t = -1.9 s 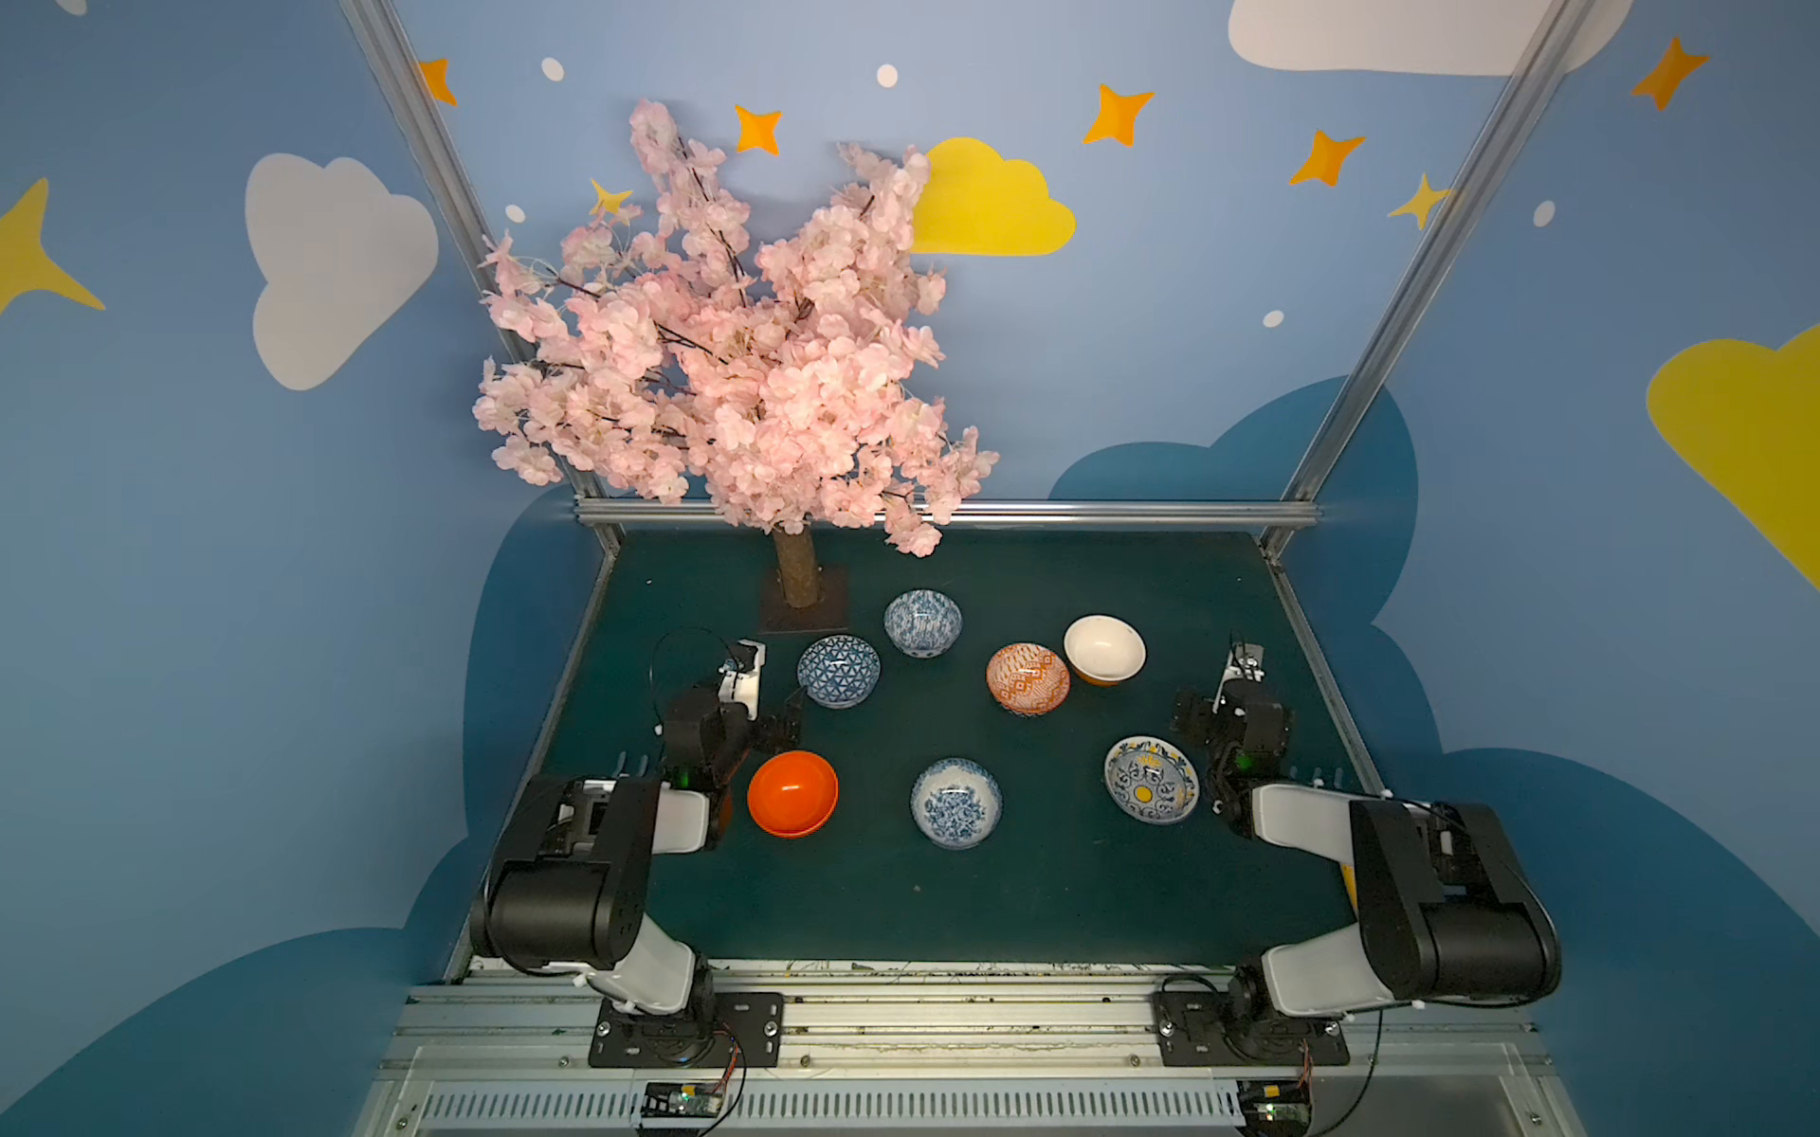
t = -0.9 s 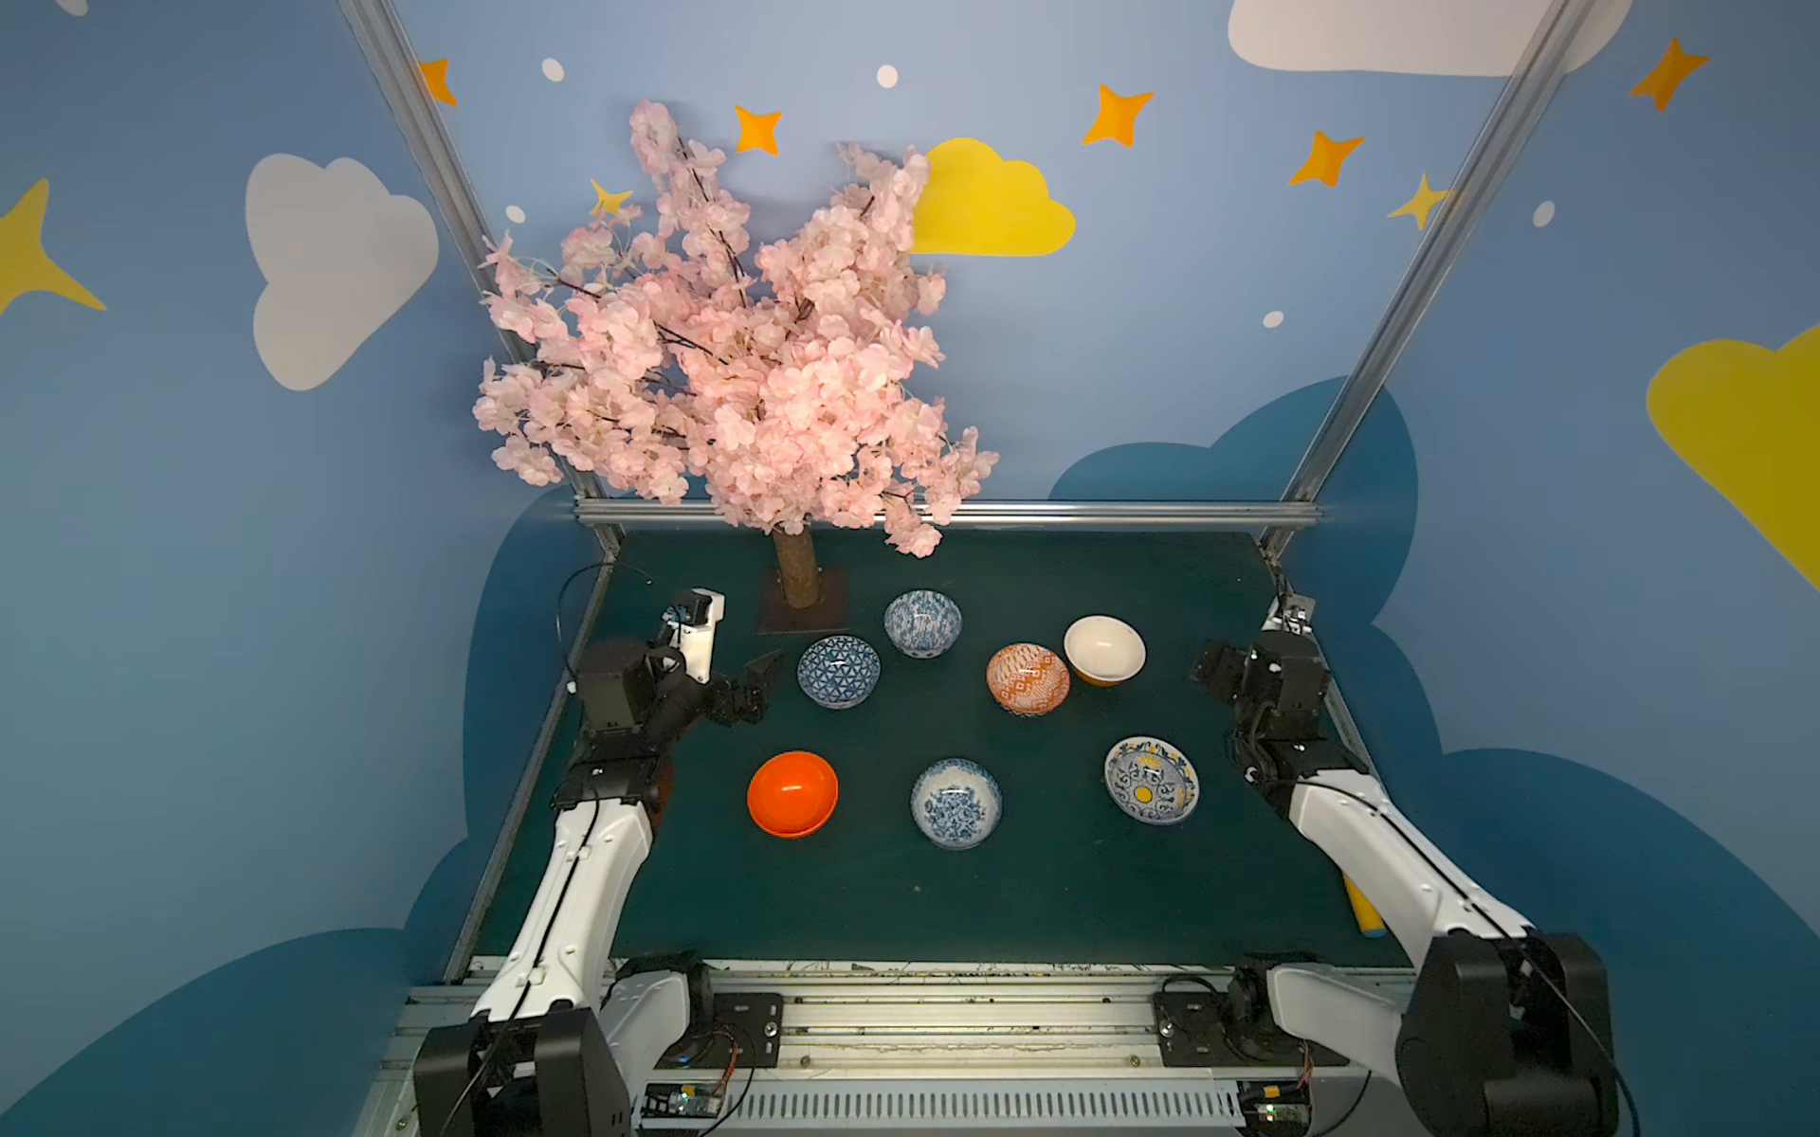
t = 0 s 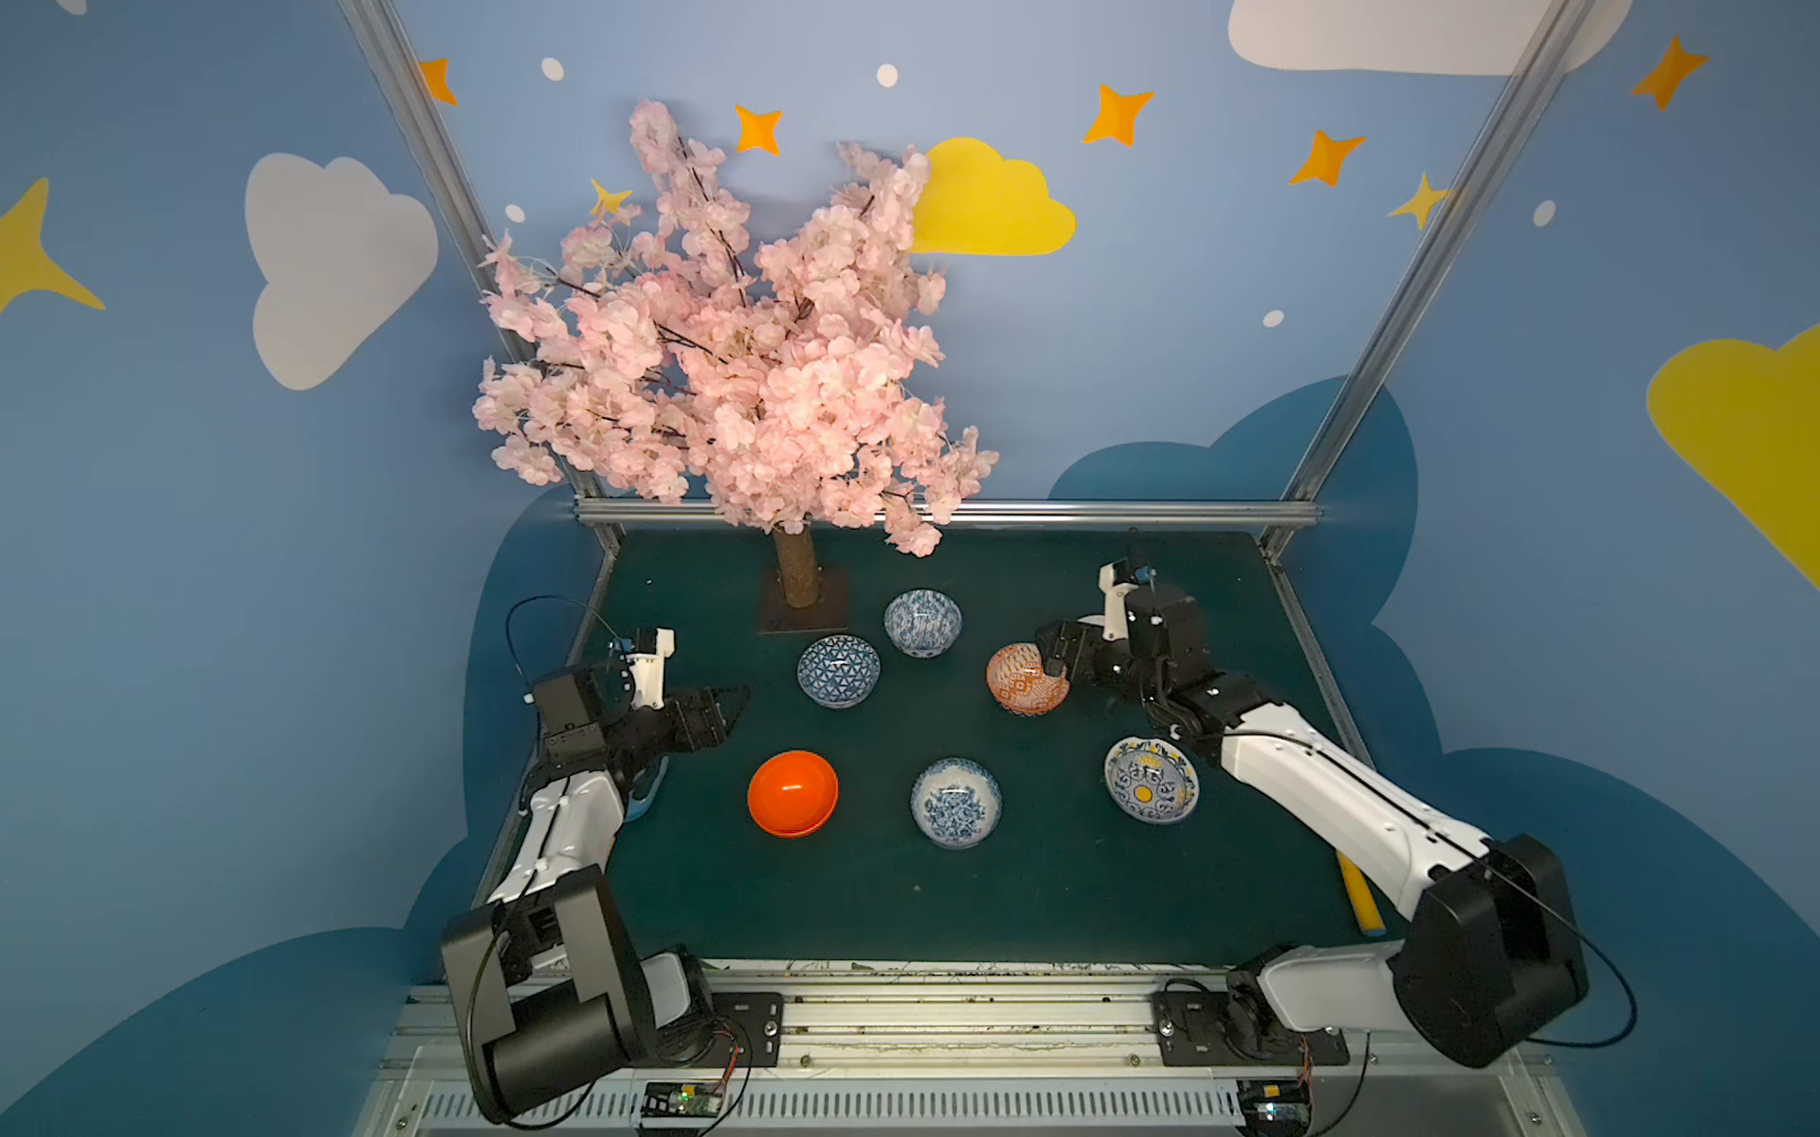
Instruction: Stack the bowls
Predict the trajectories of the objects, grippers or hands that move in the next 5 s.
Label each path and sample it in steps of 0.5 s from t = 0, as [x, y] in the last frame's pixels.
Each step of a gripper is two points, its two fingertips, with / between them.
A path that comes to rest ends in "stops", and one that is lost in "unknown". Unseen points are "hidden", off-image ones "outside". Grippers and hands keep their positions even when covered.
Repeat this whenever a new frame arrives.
right gripper: [1041, 634]/[1041, 671] [921, 648]/[924, 685] [900, 658]/[903, 692] [878, 662]/[883, 694] [871, 669]/[874, 700] [876, 671]/[876, 702] [879, 674]/[879, 705] [862, 670]/[867, 697] [856, 673]/[860, 692] [865, 684]/[868, 697] [881, 697]/[884, 708]

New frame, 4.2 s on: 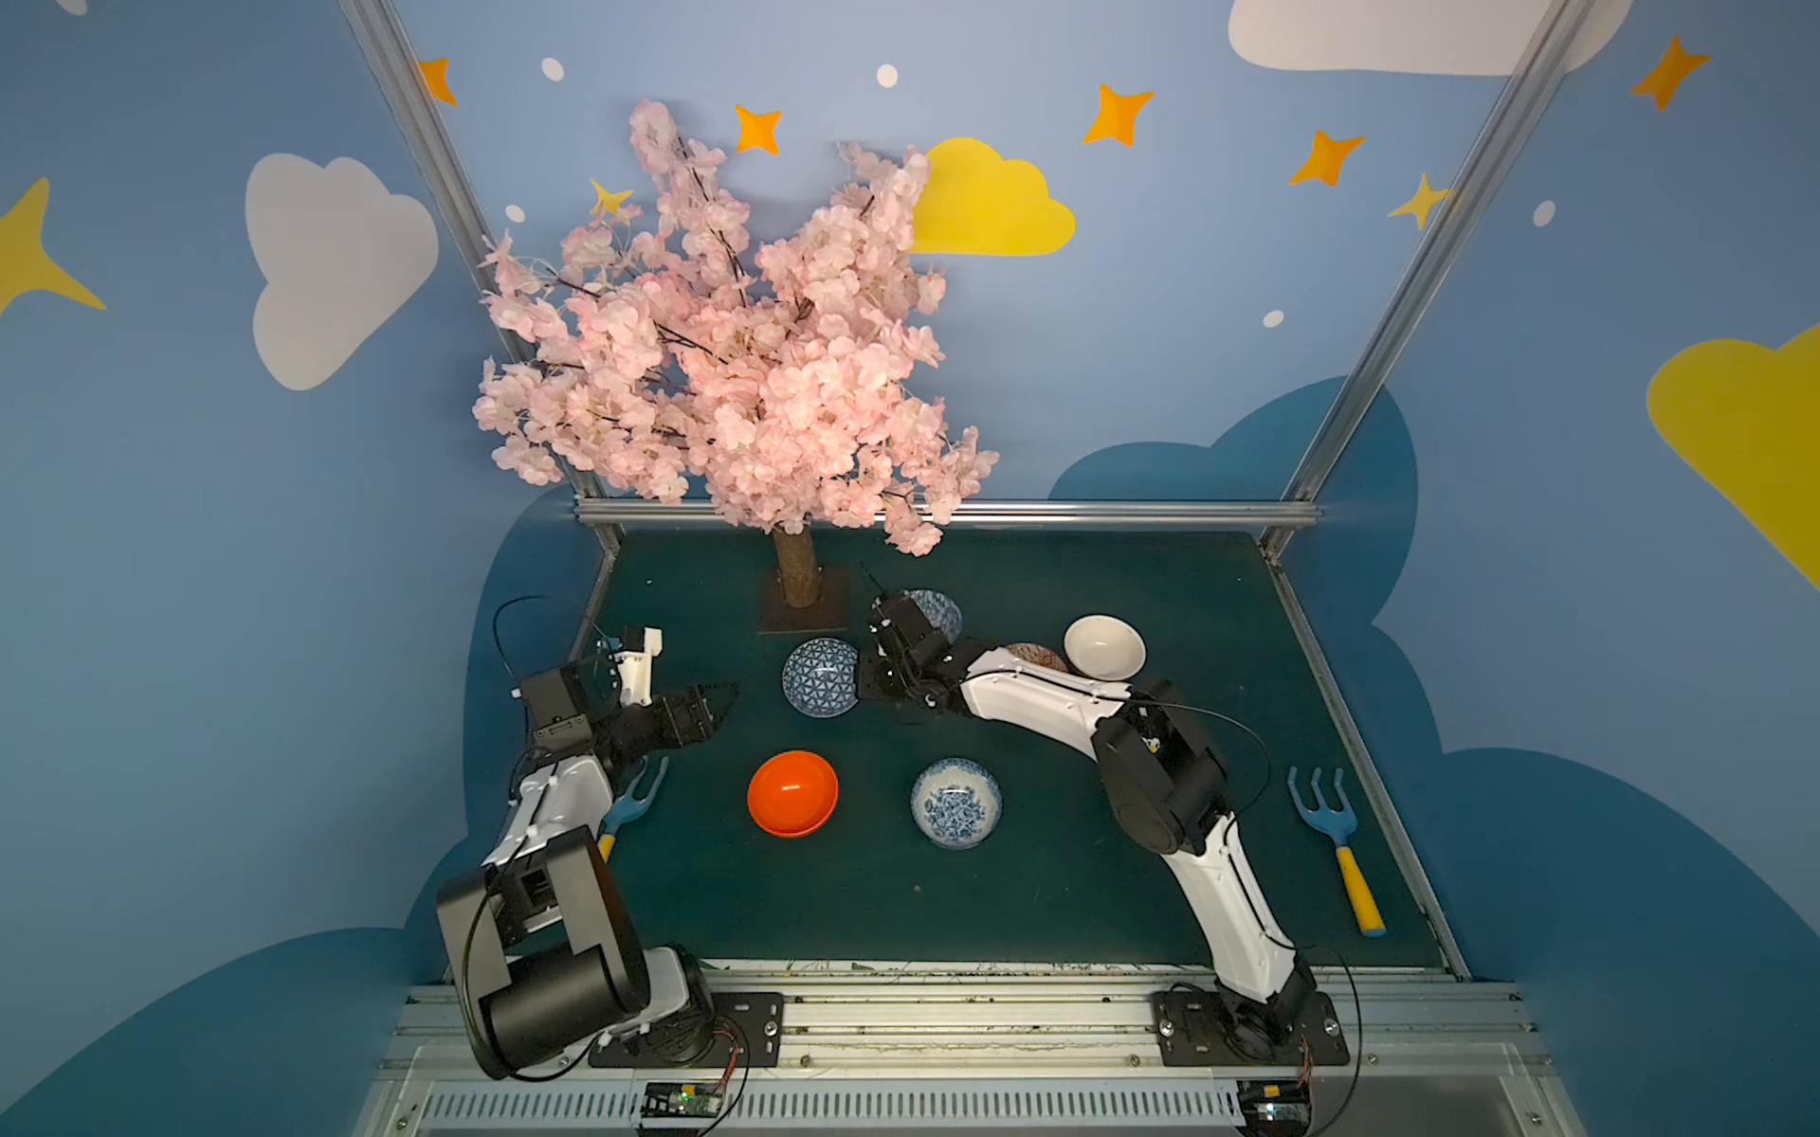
dark blue floral bowl: [822, 677] [842, 688] [860, 697] stops
right gripper: [856, 677]/[859, 691] [872, 689]/[875, 702] [888, 694]/[891, 708] [908, 668]/[909, 692] [927, 642]/[927, 677] [931, 622]/[933, 650] [937, 617]/[940, 644] [944, 619]/[945, 640] [943, 627]/[946, 640] stops

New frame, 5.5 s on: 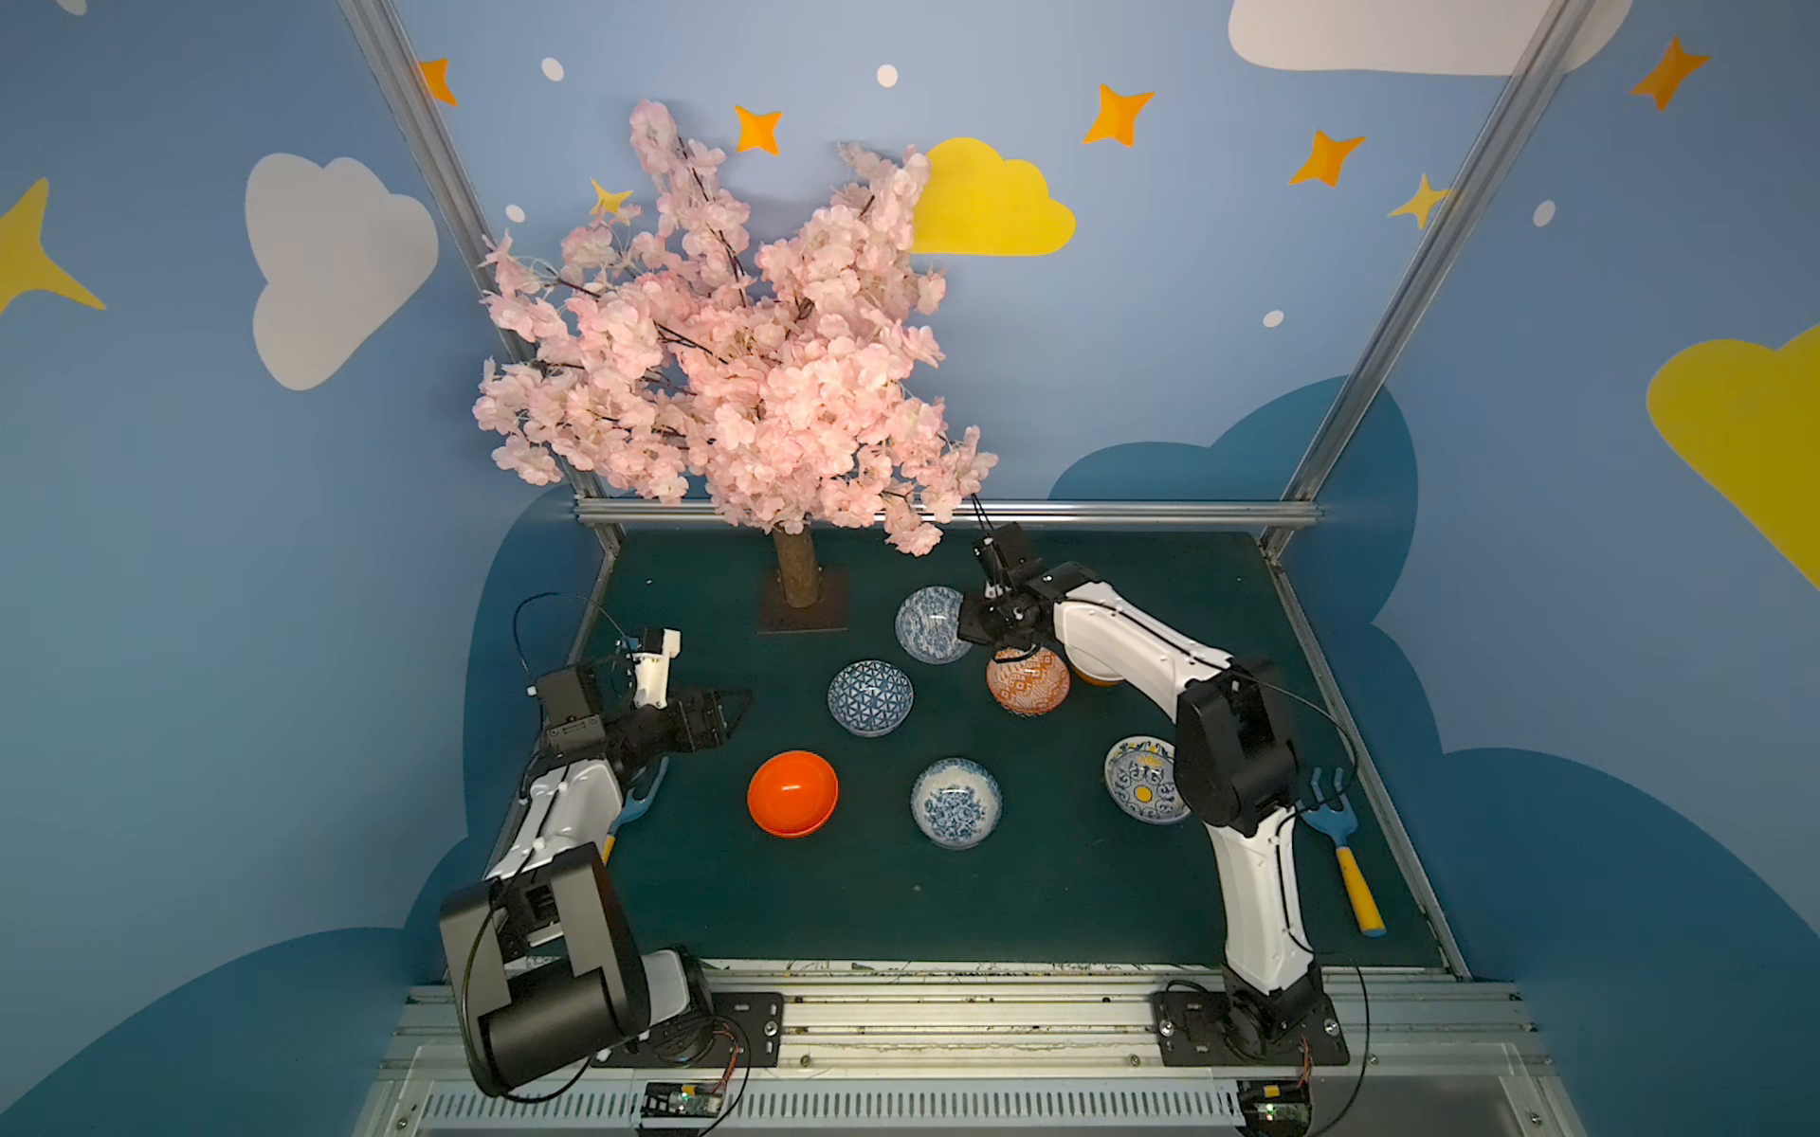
light blue patterned bowl: [936, 625] [918, 640] [902, 653] [888, 668] [878, 677] [875, 686] stops
right gripper: [958, 628]/[961, 640] [944, 641]/[947, 652] [930, 653]/[933, 665] [916, 667]/[919, 678] [907, 674]/[910, 686] [904, 679]/[906, 691] [901, 679]/[904, 691] [899, 674]/[902, 692] stops

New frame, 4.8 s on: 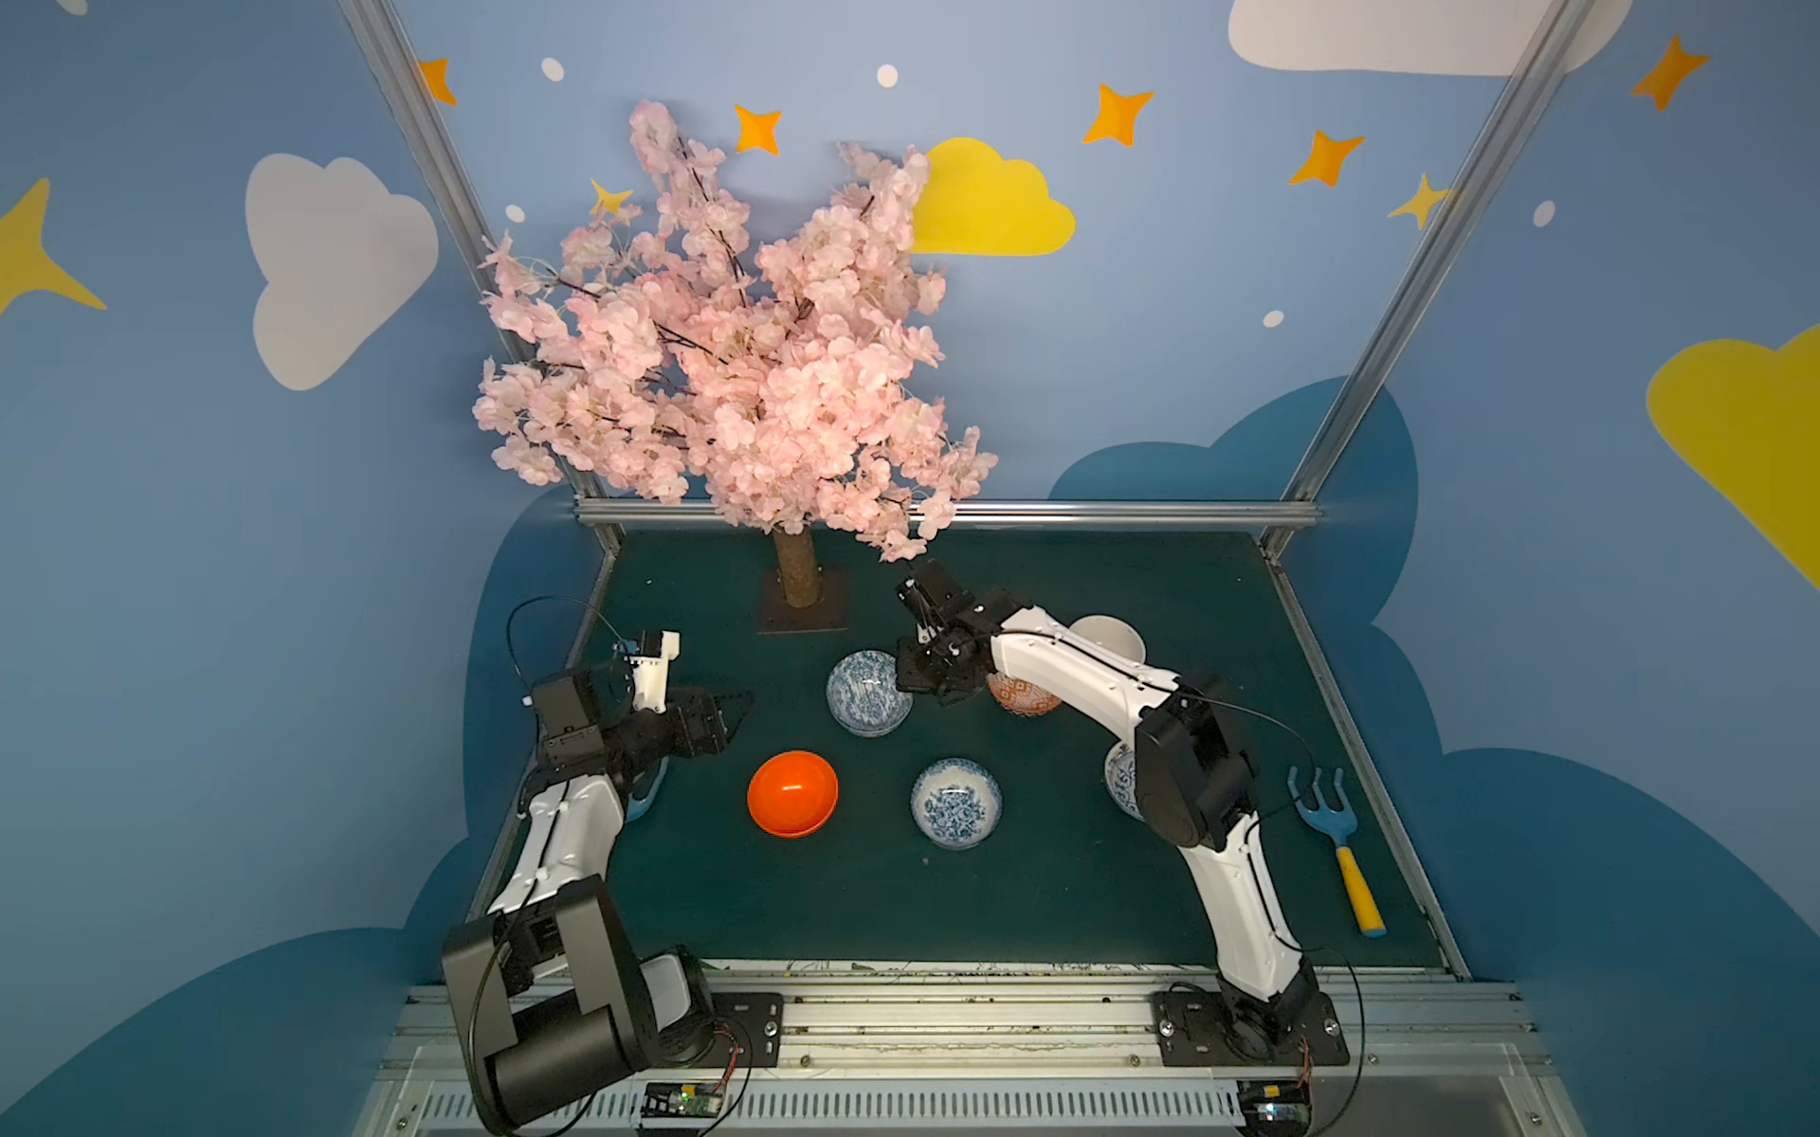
white bowl with blue flowers: [955, 802] [955, 802] [955, 802] [955, 802] [955, 802] [955, 802] [954, 802] [952, 800] [946, 789] [925, 752] [902, 716]
right gripper: [896, 665]/[901, 694] [903, 662]/[909, 692] [921, 677]/[927, 709] [957, 721]/[961, 754] [992, 765]/[995, 799] [986, 771]/[991, 803] [984, 782]/[990, 808] [983, 795]/[986, 809] [977, 783]/[980, 797] [958, 747]/[961, 759] [936, 711]/[938, 722]

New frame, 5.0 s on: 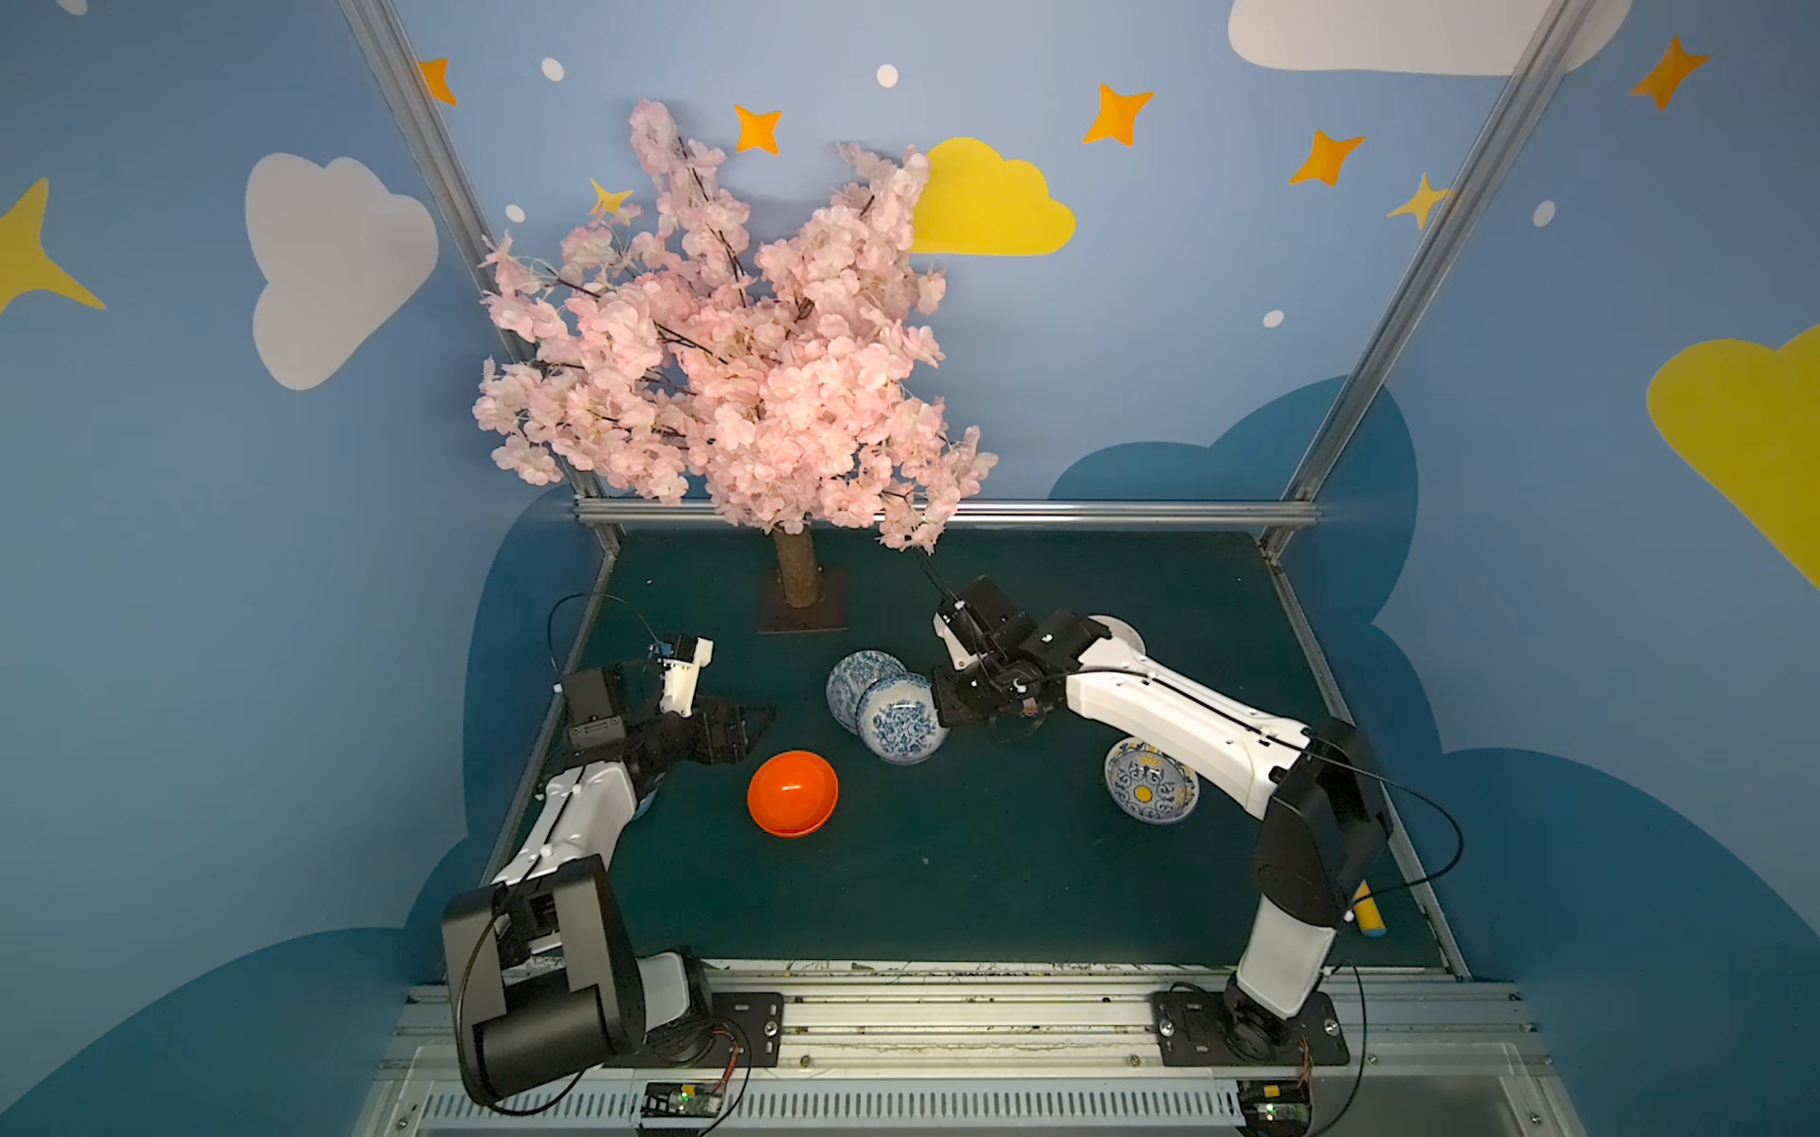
white bowl with blue flowers: [901, 716] [882, 693] stops
right gripper: [936, 711]/[938, 722] [914, 685]/[917, 696] [908, 668]/[911, 679] [903, 670]/[905, 681] [904, 666]/[907, 678] [900, 670]/[903, 681] [896, 666]/[901, 684] [898, 658]/[904, 685] [900, 657]/[906, 685] [911, 651]/[916, 682] [961, 662]/[967, 698]

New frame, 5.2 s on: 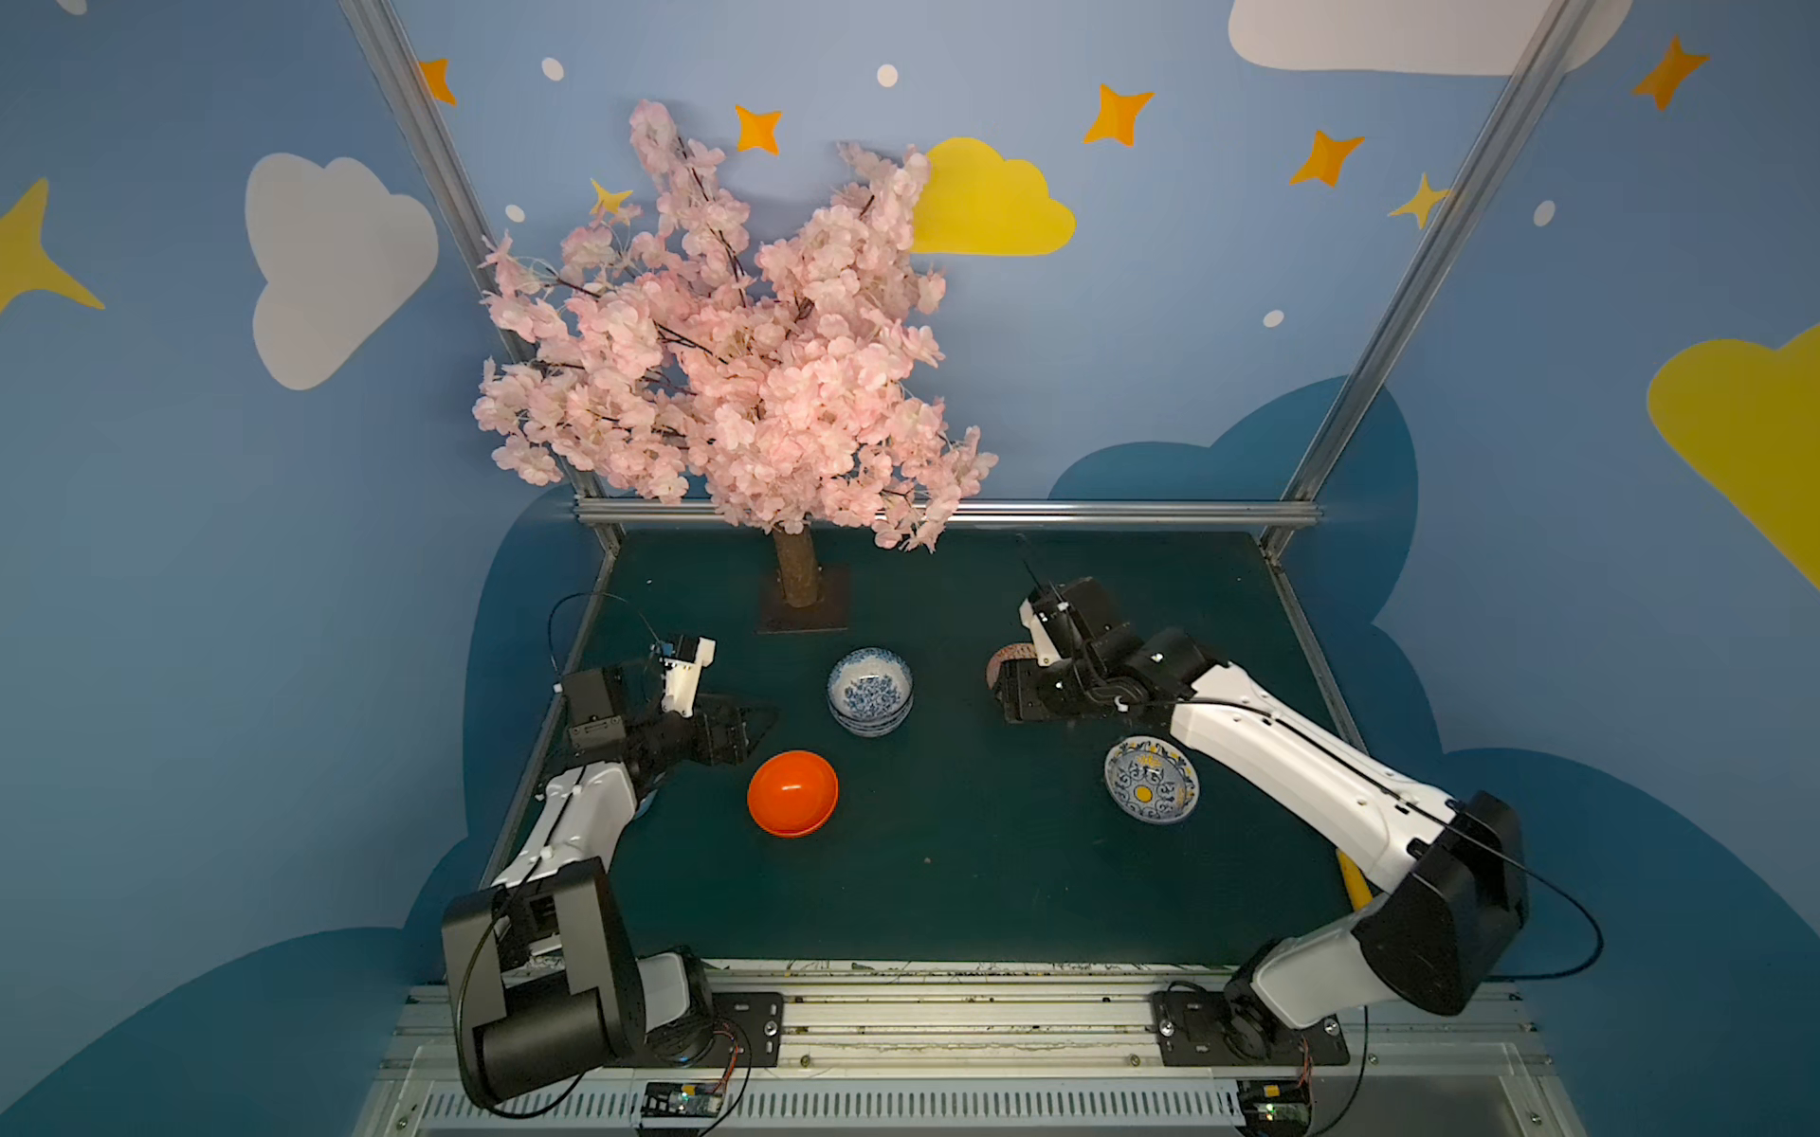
blue and yellow patterned bowl: [1152, 779] [1152, 779] [1152, 779] [1152, 779] [1151, 779] [1150, 779] [1149, 779] [1145, 778] [1140, 773] [1133, 749] [1115, 711]
right gripper: [998, 682]/[1004, 719] [1075, 716]/[1078, 750] [1132, 750]/[1132, 785] [1158, 761]/[1160, 793] [1169, 769]/[1172, 798] [1169, 777]/[1173, 802] [1169, 784]/[1174, 806] [1168, 789]/[1172, 805] [1166, 787]/[1169, 798] [1164, 764]/[1167, 775] [1146, 725]/[1149, 736]

